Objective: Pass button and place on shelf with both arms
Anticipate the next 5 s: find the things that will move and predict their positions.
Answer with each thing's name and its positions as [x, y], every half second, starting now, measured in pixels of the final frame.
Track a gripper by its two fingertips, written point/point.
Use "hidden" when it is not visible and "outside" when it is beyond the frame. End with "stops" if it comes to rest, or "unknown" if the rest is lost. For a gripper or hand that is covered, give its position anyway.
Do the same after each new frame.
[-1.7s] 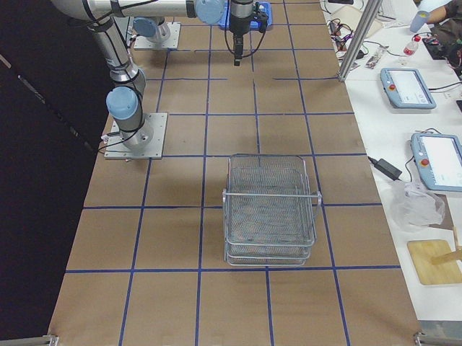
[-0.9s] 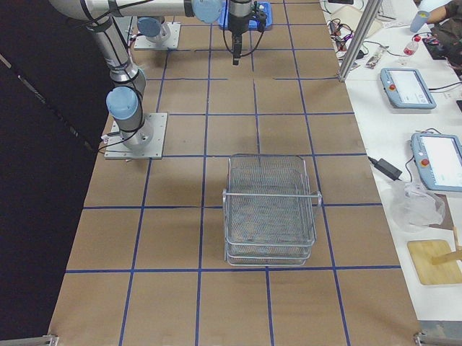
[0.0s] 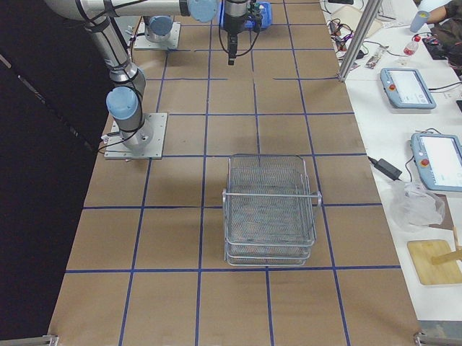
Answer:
robot's left gripper: [251, 0]/[252, 8] [246, 6]/[247, 13] [245, 11]/[246, 15] [245, 11]/[246, 14] [250, 11]/[251, 11] [256, 21]/[257, 18] [259, 28]/[261, 23] [261, 31]/[263, 26] stops
robot's right gripper: [231, 52]/[231, 65] [228, 51]/[228, 65] [228, 51]/[228, 64] [235, 43]/[233, 58] [237, 37]/[232, 54] [244, 40]/[235, 57] [253, 36]/[236, 50] [262, 29]/[243, 39] [270, 30]/[250, 39] [272, 36]/[252, 44] [271, 37]/[251, 43]

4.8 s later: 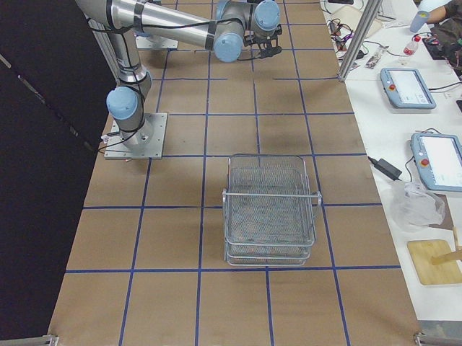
red-capped push button: hidden hidden hidden hidden hidden hidden hidden hidden [271, 131] [269, 156] [263, 169]
robot's left gripper: [258, 31]/[260, 26] [258, 32]/[260, 26] [258, 31]/[260, 25] [257, 31]/[260, 25] [256, 31]/[262, 18] [261, 25]/[268, 11] [265, 18]/[275, 8] [263, 15]/[274, 11] [253, 5]/[258, 10] outside/[248, 6] outside/[248, 2]
robot's right gripper: [272, 38]/[252, 44] [269, 36]/[250, 42] [267, 36]/[250, 41] [261, 38]/[255, 39] [259, 38]/[257, 39] [263, 45]/[262, 46] [269, 72]/[268, 73] [273, 107]/[272, 109] [278, 139]/[278, 141] [271, 158]/[271, 160] [266, 167]/[265, 171]

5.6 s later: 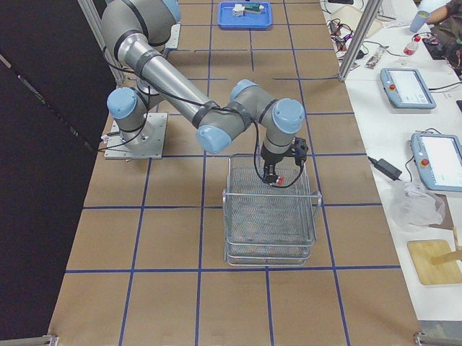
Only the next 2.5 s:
robot's right gripper: [266, 161]/[265, 181] [264, 128]/[265, 149] [259, 68]/[258, 84] [246, 48]/[244, 60] [238, 51]/[236, 64] [235, 49]/[231, 63]

